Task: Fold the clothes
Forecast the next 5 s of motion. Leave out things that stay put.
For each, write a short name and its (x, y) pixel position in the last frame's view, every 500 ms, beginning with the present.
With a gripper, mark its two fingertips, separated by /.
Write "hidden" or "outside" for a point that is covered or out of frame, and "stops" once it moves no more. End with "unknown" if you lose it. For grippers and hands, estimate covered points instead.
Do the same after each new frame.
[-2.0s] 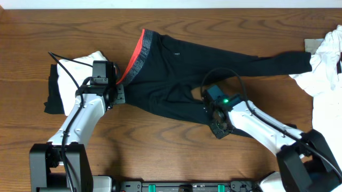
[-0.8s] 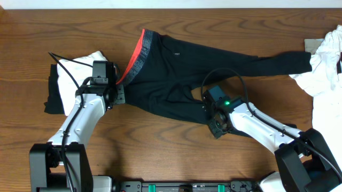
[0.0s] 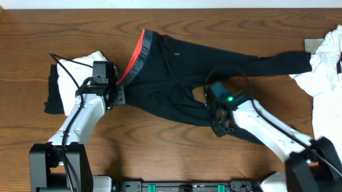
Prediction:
black leggings with red waistband: (199, 83) (199, 84) (199, 84) (199, 85) (197, 86) (197, 87) (197, 87) (207, 91) (221, 98) (227, 101) (225, 99)
robot's left gripper: (114, 96)/(114, 96) (114, 96)/(114, 96) (113, 95)/(114, 95) (108, 87)/(109, 87) (113, 92)/(114, 92) (122, 100)/(134, 101) (112, 86)/(126, 87) (112, 88)/(126, 89) (115, 89)/(130, 90) (138, 92)/(151, 95) (153, 94)/(166, 99)
robot's right gripper: (223, 128)/(223, 128) (227, 114)/(237, 111) (225, 117)/(234, 115) (240, 122)/(240, 122) (277, 103)/(277, 103) (211, 93)/(219, 91) (164, 97)/(166, 96) (210, 108)/(210, 108) (235, 84)/(245, 84) (215, 105)/(223, 104) (216, 105)/(224, 104)

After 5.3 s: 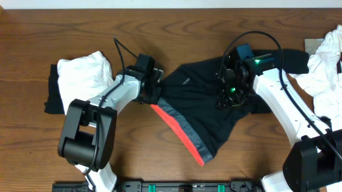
black leggings with red waistband: (224, 98) (210, 99) (209, 98) (211, 96) (213, 96) (215, 96) (216, 95) (211, 86) (187, 76) (164, 77) (165, 44)
robot's left gripper: (150, 99)/(151, 99) (129, 110)/(130, 110) (129, 110)/(130, 110) (132, 107)/(133, 107) (137, 102)/(138, 102) (137, 102)/(138, 102) (137, 102)/(138, 102) (134, 105)/(134, 105) (75, 32)/(76, 32) (100, 31)/(101, 31) outside
robot's right gripper: (217, 107)/(226, 106) (214, 127)/(223, 125) (210, 133)/(212, 133) (231, 103)/(233, 103) (208, 130)/(219, 129) (197, 147)/(214, 147) (198, 140)/(209, 142) (215, 133)/(215, 133) (308, 33)/(308, 33) (276, 38)/(276, 38) (259, 2)/(259, 2)

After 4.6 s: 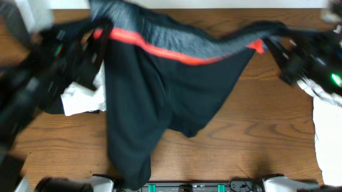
black leggings with red waistband: (165, 75) (165, 36) (174, 36) (173, 44) (169, 43) (170, 43) (171, 43) (174, 55) (183, 69) (190, 64) (189, 76)
robot's left gripper: (110, 16)/(111, 16) outside outside outside outside outside outside (45, 33)/(46, 33) (77, 2)/(78, 2) outside (103, 9)/(132, 9)
robot's right gripper: (260, 30)/(260, 30) outside outside outside outside outside outside (328, 41)/(328, 41) (305, 21)/(305, 21) outside (247, 18)/(264, 21)

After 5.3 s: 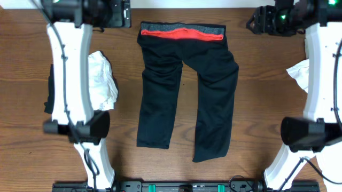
robot's left gripper: (99, 19)/(127, 19) (72, 37)/(104, 38) (77, 86)/(106, 85) (103, 95)/(126, 94) (103, 91)/(128, 90) (102, 90)/(129, 89) (102, 90)/(129, 89) (102, 90)/(129, 88) (102, 89)/(129, 88) (103, 87)/(129, 85) (103, 86)/(129, 85)
robot's right gripper: (248, 26)/(266, 28) (270, 51)/(296, 48) (258, 85)/(279, 84) (207, 133)/(224, 128) (209, 154)/(221, 153) (207, 152)/(217, 153) (208, 151)/(215, 151) (211, 149)/(218, 150) (212, 148)/(212, 148) (217, 142)/(217, 142) (233, 146)/(241, 147)

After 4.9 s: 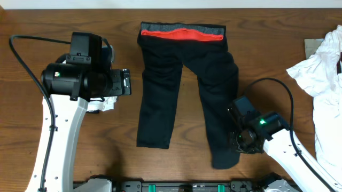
black leggings with red waistband: (189, 83) (189, 85) (189, 85) (189, 84) (189, 83) (191, 85) (192, 87) (192, 88) (192, 90) stops
robot's left gripper: (103, 86)/(129, 85) (103, 86)/(129, 85) (104, 87)/(130, 85) (104, 87)/(130, 85) (104, 84)/(130, 83) (103, 86)/(131, 84) (111, 106)/(136, 104) (132, 133)/(153, 133) (146, 140)/(146, 140) (149, 161)/(150, 161) (147, 157)/(151, 156)
robot's right gripper: (234, 146)/(240, 147) (232, 147)/(240, 148) (219, 152)/(232, 153) (223, 152)/(223, 152) (230, 143)/(230, 143) (237, 145)/(253, 149) (228, 140)/(241, 142) (219, 129)/(232, 131) (220, 129)/(231, 131) (222, 114)/(233, 117) (223, 102)/(231, 105)

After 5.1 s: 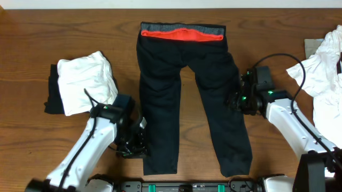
black leggings with red waistband: (191, 92) (191, 92) (192, 92) (193, 102) (193, 105) (194, 103) (198, 99) (200, 97) (202, 96) (206, 96) (210, 95)
robot's left gripper: (146, 156)/(151, 155) (149, 107)/(152, 107) (149, 115)/(151, 115) (147, 159)/(147, 159) (154, 118)/(155, 118) (152, 108)/(153, 108) (152, 107)/(154, 107) (150, 98)/(154, 98) (133, 89)/(138, 89) (122, 80)/(127, 79) (121, 80)/(127, 79)
robot's right gripper: (225, 100)/(233, 104) (224, 92)/(226, 92) (222, 102)/(222, 102) (233, 121)/(233, 121) (229, 87)/(229, 87) (226, 88)/(226, 88) (242, 63)/(242, 63) (234, 60)/(241, 63) (185, 89)/(192, 86) (171, 123)/(176, 119) (214, 111)/(219, 108)

